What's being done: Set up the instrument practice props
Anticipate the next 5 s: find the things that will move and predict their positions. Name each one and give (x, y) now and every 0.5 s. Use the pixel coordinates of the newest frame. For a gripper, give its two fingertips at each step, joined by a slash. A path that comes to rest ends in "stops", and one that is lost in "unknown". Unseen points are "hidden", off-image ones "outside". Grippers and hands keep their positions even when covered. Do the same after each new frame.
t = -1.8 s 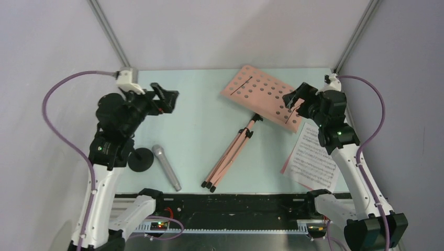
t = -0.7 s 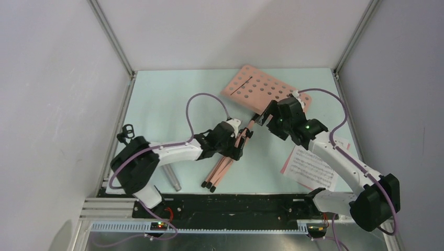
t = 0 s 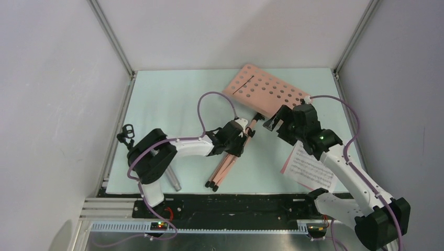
robot's left gripper: (234, 147)/(243, 151) (235, 143)/(244, 148) (236, 140)/(245, 142) (241, 134)/(249, 133) (241, 132)/(249, 131) (242, 132)/(249, 131) (242, 132)/(249, 131) (240, 132)/(247, 131) (241, 138)/(251, 137) (232, 145)/(245, 145) (236, 150)/(245, 151)
robot's right gripper: (265, 125)/(278, 135) (266, 137)/(279, 147) (263, 143)/(273, 155) (264, 132)/(270, 144) (269, 136)/(273, 149) (254, 122)/(259, 136) (247, 118)/(249, 133) (246, 120)/(247, 129) (248, 129)/(252, 136) (247, 131)/(252, 138) (244, 131)/(248, 138)

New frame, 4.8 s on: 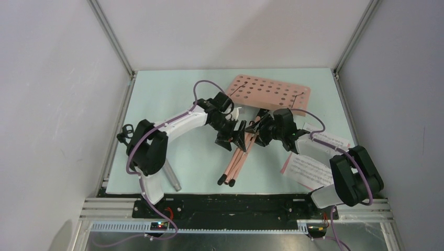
robot's left gripper: (232, 150)/(245, 151) (238, 151)/(244, 150) (235, 150)/(243, 150) (235, 148)/(241, 148) (232, 144)/(239, 144) (237, 137)/(243, 137) (240, 132)/(246, 131) (242, 129)/(248, 128) (252, 118)/(252, 118) (241, 130)/(245, 129) (242, 139)/(255, 142)
robot's right gripper: (244, 130)/(249, 138) (243, 131)/(248, 139) (243, 132)/(247, 140) (241, 128)/(247, 141) (248, 122)/(254, 136) (267, 128)/(272, 140) (269, 137)/(271, 150) (269, 127)/(267, 135) (267, 113)/(265, 122) (265, 115)/(266, 124) (268, 128)/(274, 137)

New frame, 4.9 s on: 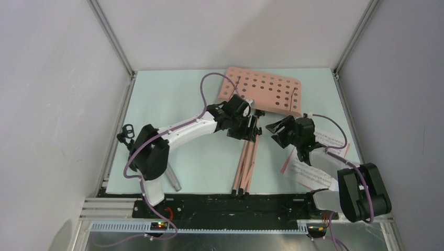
robot's left gripper: (242, 139)/(255, 141) (247, 145)/(255, 148) (247, 144)/(251, 146) (247, 146)/(249, 147) (247, 143)/(249, 144) (249, 137)/(251, 138) stops
robot's right gripper: (267, 126)/(272, 135) (272, 133)/(280, 141) (272, 133)/(280, 142) (272, 134)/(280, 142) (274, 128)/(281, 137) (272, 141)/(276, 150) (265, 131)/(266, 140) (263, 116)/(263, 123) (260, 114)/(260, 120) (256, 111)/(256, 118) (255, 111)/(254, 114)

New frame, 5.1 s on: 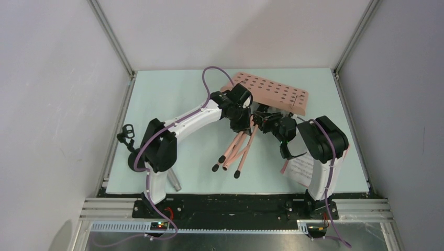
pink music stand: (259, 110) (262, 109) (274, 101) (295, 78) (308, 64) (301, 65) (295, 68) (284, 65) (278, 64) (274, 62) (275, 62)
robot's left gripper: (249, 135)/(251, 135) (245, 136)/(247, 136) (248, 138)/(251, 139) (260, 129)/(262, 130) (266, 121)/(268, 123) (264, 113)/(269, 117) (259, 101)/(267, 106) (252, 102)/(263, 108) (249, 119)/(263, 131) (263, 105)/(276, 116) (280, 111)/(287, 115)
robot's right gripper: (254, 111)/(254, 114) (253, 112)/(253, 115) (262, 109)/(264, 111) (276, 94)/(279, 96) (282, 83)/(285, 84) (277, 80)/(281, 79) (274, 80)/(278, 79) (271, 78)/(275, 77) (270, 76)/(273, 75) (268, 76)/(272, 76) (272, 75)/(275, 75)

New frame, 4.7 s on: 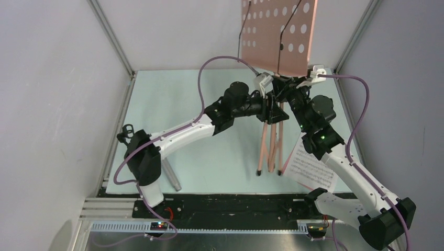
pink music stand: (277, 62) (273, 62) (288, 69) (289, 71) (291, 71) (293, 63) (291, 62) (292, 61) (294, 63) (280, 67) (271, 70)
robot's left gripper: (281, 111)/(288, 116) (275, 109)/(282, 114) (261, 107)/(268, 115) (259, 115)/(266, 123) (260, 113)/(268, 122) (262, 109)/(270, 117) (258, 109)/(266, 118) (258, 111)/(266, 119) (258, 108)/(266, 117) (254, 98)/(267, 113) (251, 105)/(264, 120)
robot's right gripper: (272, 75)/(276, 75) (269, 75)/(272, 75) (267, 74)/(274, 72) (266, 66)/(275, 65) (266, 70)/(279, 67) (266, 74)/(276, 70) (261, 69)/(267, 67) (253, 71)/(258, 69) (256, 69)/(261, 69) (256, 78)/(261, 77) (255, 85)/(260, 84)

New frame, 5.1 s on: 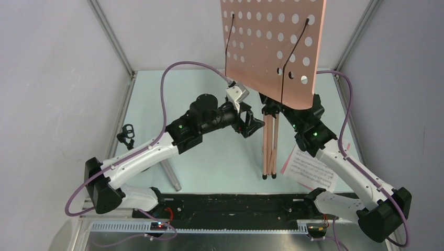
pink music stand: (273, 70) (275, 65) (284, 57) (281, 62) (278, 68) (275, 74) (264, 74) (254, 71) (249, 70) (247, 68) (246, 68)
white sheet music page: (317, 158) (317, 158) (317, 158) (317, 158) (317, 158) (317, 158) (316, 157) (310, 154) (308, 152) stops
robot's left gripper: (252, 108)/(265, 123) (259, 111)/(270, 122) (265, 113)/(266, 114) (256, 114)/(256, 115) (247, 118)/(247, 118) (240, 130)/(240, 130) (238, 132)/(238, 132) (233, 130)/(233, 131) (232, 130)/(232, 130) stops
robot's right gripper: (257, 83)/(261, 81) (257, 71)/(262, 69) (261, 57)/(267, 56) (259, 61)/(264, 59) (257, 66)/(262, 63) (257, 69)/(262, 66) (247, 71)/(251, 68) (234, 70)/(239, 66) (234, 69)/(239, 66) (250, 64)/(266, 55) (258, 95)/(269, 90)

